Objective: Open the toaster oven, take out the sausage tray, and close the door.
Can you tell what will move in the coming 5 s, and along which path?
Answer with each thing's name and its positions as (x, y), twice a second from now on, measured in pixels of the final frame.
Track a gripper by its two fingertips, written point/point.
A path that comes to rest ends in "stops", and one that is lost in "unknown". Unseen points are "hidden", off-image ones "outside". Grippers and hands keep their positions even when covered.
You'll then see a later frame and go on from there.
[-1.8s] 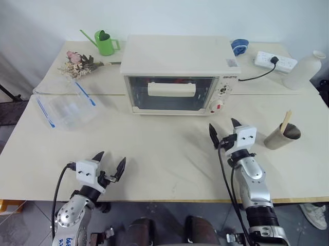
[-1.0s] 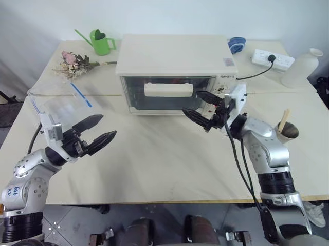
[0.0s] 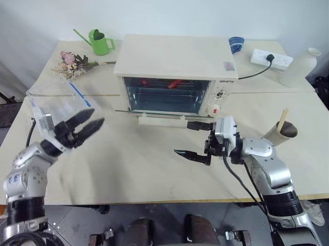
glass toaster oven door with white handle: (164, 114) (167, 119) (167, 126) (166, 134) (164, 136) (161, 136) (159, 136) (157, 136) (160, 136) (163, 135) (164, 135)
metal baking tray: (166, 79) (170, 79) (171, 79) (170, 79) (167, 79) (164, 79) (162, 80) (159, 85) (162, 104) (165, 114) (165, 117)
red sausage: (144, 80) (148, 79) (150, 79) (148, 79) (146, 79) (142, 80) (140, 80) (135, 84) (135, 103) (138, 114) (137, 118)
red sausage: (176, 80) (181, 81) (182, 81) (180, 81) (178, 81) (174, 81) (172, 81) (171, 87) (175, 107) (178, 118) (179, 120)
left gripper: (95, 109)/(104, 118) (123, 106)/(127, 111) (141, 113)/(142, 115) (139, 128)/(140, 130) (123, 130)/(129, 138) (113, 121)/(127, 137) (119, 102)/(134, 119) (123, 90)/(136, 106) (125, 90)/(137, 104) (120, 96)/(132, 107) (119, 107)/(127, 114)
right gripper: (174, 150)/(184, 125) (180, 157)/(189, 131) (197, 160)/(210, 137) (203, 147)/(221, 126) (178, 110)/(189, 96) (177, 89)/(180, 85) (175, 89)/(176, 86) (172, 96)/(172, 94) (175, 120)/(175, 117) (178, 131)/(178, 129) (179, 133)/(179, 131)

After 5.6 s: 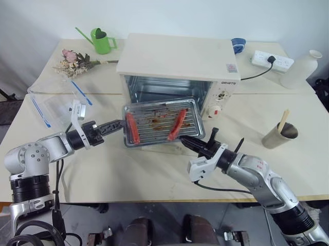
glass toaster oven door with white handle: (164, 135) (163, 135) (163, 135) (162, 135) (164, 135) (164, 134) (165, 119) (166, 100) (165, 97) (168, 97) (168, 97)
metal baking tray: (163, 122) (159, 124) (154, 126) (150, 129) (122, 134) (90, 140) (63, 140) (43, 141) (78, 151) (132, 147) (157, 148)
red sausage: (133, 128) (139, 127) (147, 128) (155, 128) (128, 129) (95, 132) (59, 137) (31, 143) (69, 149) (128, 143) (160, 147)
red sausage: (178, 125) (174, 125) (169, 126) (165, 127) (139, 127) (108, 127) (79, 124) (56, 123) (97, 136) (149, 143) (173, 150)
left gripper: (125, 121)/(125, 124) (127, 123)/(127, 126) (131, 125)/(130, 128) (134, 128)/(133, 131) (108, 137)/(108, 140) (77, 148)/(79, 151) (50, 151)/(52, 154) (29, 154)/(32, 157) (63, 158)/(66, 162) (116, 149)/(116, 153) (133, 148)/(135, 153)
right gripper: (180, 139)/(179, 136) (178, 139)/(178, 135) (176, 140)/(177, 134) (175, 141)/(176, 132) (189, 146)/(190, 137) (208, 148)/(208, 145) (201, 135)/(201, 133) (194, 111)/(194, 108) (208, 137)/(213, 124) (219, 158)/(230, 136) (223, 163)/(237, 139)

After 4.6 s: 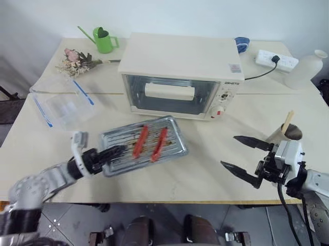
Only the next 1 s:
metal baking tray: (144, 146) (159, 149) (168, 152)
red sausage: (140, 141) (163, 148) (180, 155)
red sausage: (160, 145) (175, 152) (187, 157)
left gripper: (126, 147)/(126, 150) (133, 148)/(135, 154) (131, 150)/(137, 158)
right gripper: (221, 161)/(233, 137) (223, 164)/(237, 139) (223, 167)/(237, 142)

